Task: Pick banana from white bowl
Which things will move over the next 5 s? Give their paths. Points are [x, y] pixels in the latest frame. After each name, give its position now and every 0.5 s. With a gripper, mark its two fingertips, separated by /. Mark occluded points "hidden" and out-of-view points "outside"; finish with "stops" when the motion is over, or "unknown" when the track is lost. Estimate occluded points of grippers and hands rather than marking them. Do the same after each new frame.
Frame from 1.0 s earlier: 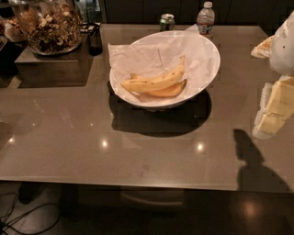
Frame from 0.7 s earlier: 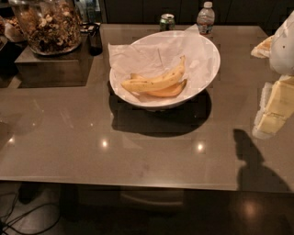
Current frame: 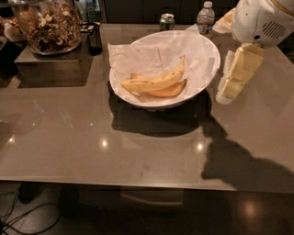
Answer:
yellow spotted banana: [157, 81] [157, 81] [157, 81] [157, 81] [157, 81] [157, 81] [157, 81] [157, 81] [157, 81] [155, 79] [155, 73]
robot gripper: [222, 101]/[214, 28] [190, 86]/[174, 18] [164, 80]/[142, 17] [157, 82]/[135, 21] [156, 87]/[136, 28] [162, 96]/[145, 42] [164, 100]/[149, 51] [162, 100]/[149, 60] [155, 97]/[147, 72] [153, 91]/[149, 75] [154, 85]/[151, 70]

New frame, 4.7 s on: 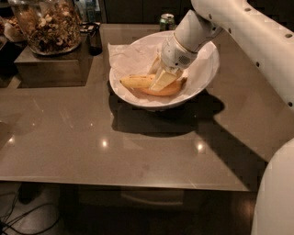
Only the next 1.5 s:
yellow spotted banana: [154, 78] [155, 71] [156, 63] [157, 57]
robot gripper: [153, 89]/[149, 76] [155, 83]/[151, 67] [157, 77]/[153, 58] [158, 73]/[155, 52]

